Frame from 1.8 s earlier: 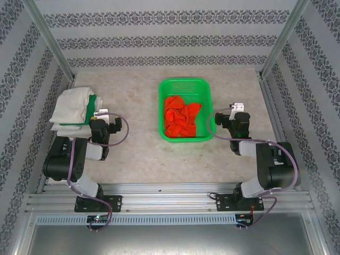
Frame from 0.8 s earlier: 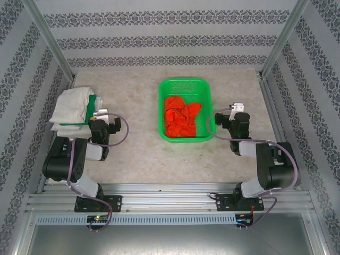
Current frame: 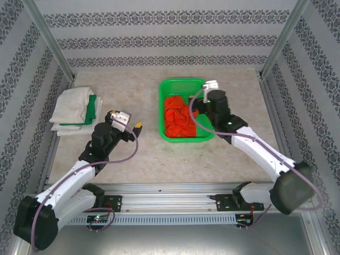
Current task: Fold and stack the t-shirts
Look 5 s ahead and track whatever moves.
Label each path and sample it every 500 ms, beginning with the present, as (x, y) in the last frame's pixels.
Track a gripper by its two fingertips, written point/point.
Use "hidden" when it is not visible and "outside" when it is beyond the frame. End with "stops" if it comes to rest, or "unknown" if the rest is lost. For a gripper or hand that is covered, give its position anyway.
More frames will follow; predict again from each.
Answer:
green plastic basket: (186, 110) (186, 110) (187, 108) (202, 102) (229, 96) (246, 90) (253, 88) stops
orange-red t-shirt: (180, 117) (180, 117) (182, 115) (197, 109) (223, 101) (240, 95) (246, 92) (249, 92) (249, 92) (248, 92) (254, 87)
robot's left gripper: (120, 112)/(139, 122) (117, 126)/(135, 135) (117, 126)/(135, 136) (126, 129)/(142, 140) (138, 124)/(153, 136) (142, 121)/(156, 133) (143, 121)/(157, 133) (151, 119)/(164, 133) (161, 120)/(173, 135) stops
robot's right gripper: (194, 97)/(214, 94) (158, 109)/(174, 106) (159, 111)/(164, 110) (173, 107)/(175, 107) (206, 96)/(208, 95) (222, 90)/(224, 89) (229, 87)/(231, 86) (224, 86)/(242, 85) (241, 88)/(257, 94) (243, 94)/(243, 94) (250, 72)/(250, 72)

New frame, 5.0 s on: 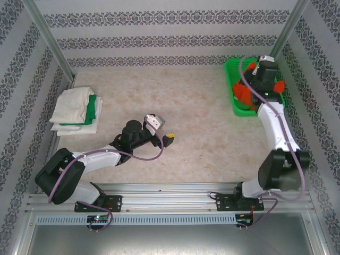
green plastic basket: (254, 87) (247, 90) (246, 91) (244, 91) (246, 89) (253, 88) (257, 88) stops
orange-red t-shirt: (254, 87) (224, 76) (196, 104) (175, 125) (174, 125) (174, 125) (173, 125) (172, 125) (171, 125) (170, 125) (173, 111)
robot's left gripper: (162, 119)/(174, 133) (162, 118)/(174, 132) (156, 121)/(170, 133) (151, 121)/(166, 131) (150, 122)/(166, 132) (149, 122)/(165, 132) (149, 123)/(165, 132) (125, 123)/(142, 120) (127, 130)/(140, 122) (139, 126)/(139, 126) (131, 102)/(131, 102)
robot's right gripper: (250, 73)/(250, 73) (215, 58)/(215, 58) (176, 66)/(180, 63) (202, 79)/(218, 80) (199, 90)/(213, 92) (211, 92)/(224, 95) (218, 96)/(231, 98) (201, 97)/(217, 96) (170, 130)/(184, 125) (173, 134)/(174, 134) (193, 93)/(193, 93)

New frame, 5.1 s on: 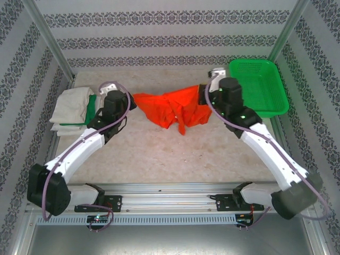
orange-red t-shirt: (174, 107) (160, 124) (132, 128) (123, 127) (122, 126) (146, 122) (157, 110) (161, 92) (167, 86) (170, 105) (169, 117)
robot's left gripper: (128, 95)/(128, 95) (118, 80)/(118, 80) (119, 88)/(119, 88) (108, 93)/(108, 93) (102, 95)/(102, 95) (95, 88)/(95, 88) (90, 78)/(90, 78) (97, 63)/(97, 63) (87, 39)/(87, 39) (103, 127)/(116, 118) (102, 124)/(116, 114)
robot's right gripper: (201, 85)/(201, 85) (217, 75)/(217, 75) (176, 108)/(189, 103) (137, 159)/(145, 147) (139, 151)/(139, 151) (170, 107)/(171, 107) (202, 92)/(202, 92) (215, 67)/(215, 67) (222, 43)/(222, 43) (209, 97)/(221, 105) (185, 111)/(198, 114)

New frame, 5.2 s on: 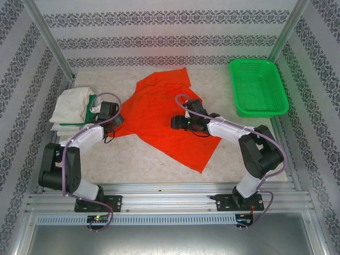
robot's left gripper: (106, 125)/(117, 118) (109, 131)/(112, 128) (111, 143)/(114, 139) (111, 139)/(119, 131) (115, 140)/(120, 133) (114, 132)/(119, 125) (121, 132)/(122, 130) (119, 137)/(119, 137) (118, 144)/(118, 144) (118, 141)/(118, 141) (119, 140)/(119, 140)
robot's right gripper: (174, 123)/(185, 125) (180, 125)/(191, 128) (189, 116)/(198, 121) (190, 114)/(200, 119) (191, 118)/(201, 123) (190, 118)/(200, 123) (190, 118)/(201, 123) (206, 127)/(216, 133) (201, 114)/(211, 119) (222, 139)/(230, 146) (220, 144)/(226, 149)

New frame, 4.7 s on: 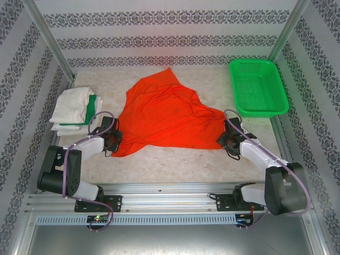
orange-red t-shirt: (167, 116) (167, 116) (164, 109) (169, 116) (173, 109) (171, 86) (170, 63) (165, 94) (160, 122) stops
robot's left gripper: (118, 140)/(118, 140) (119, 139)/(119, 139) (115, 139)/(115, 139) (93, 107)/(93, 107) (102, 96)/(102, 96) (107, 50)/(107, 50) (84, 27)/(84, 27) (100, 122)/(100, 122) (106, 142)/(106, 142) (106, 143)/(106, 143) (106, 133)/(106, 133)
robot's right gripper: (222, 141)/(229, 147) (221, 145)/(225, 148) (226, 134)/(226, 134) (246, 103)/(246, 103) (234, 90)/(234, 90) (228, 48)/(228, 48) (249, 26)/(249, 26) (226, 120)/(226, 120) (224, 142)/(224, 142) (225, 144)/(225, 144) (225, 141)/(225, 141)

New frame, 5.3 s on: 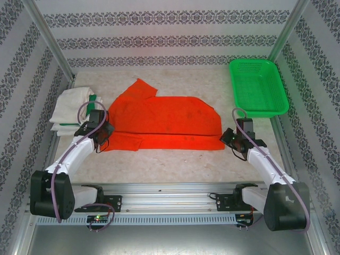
robot's left gripper: (106, 131)/(106, 131) (108, 125)/(108, 125) (109, 124)/(109, 124) (110, 123)/(110, 123) (110, 122)/(110, 122) (112, 121)/(112, 121) (107, 127)/(115, 119) (109, 137)/(118, 126) (107, 142)/(116, 131) (109, 145)/(118, 132) (115, 137)/(125, 125)
robot's right gripper: (224, 137)/(224, 137) (223, 132)/(223, 132) (222, 130)/(222, 130) (221, 130)/(221, 130) (221, 131)/(221, 131) (221, 131)/(221, 131) (217, 124)/(224, 128) (199, 131)/(207, 134) (204, 137)/(212, 141) (203, 134)/(211, 137) (195, 128)/(204, 131)

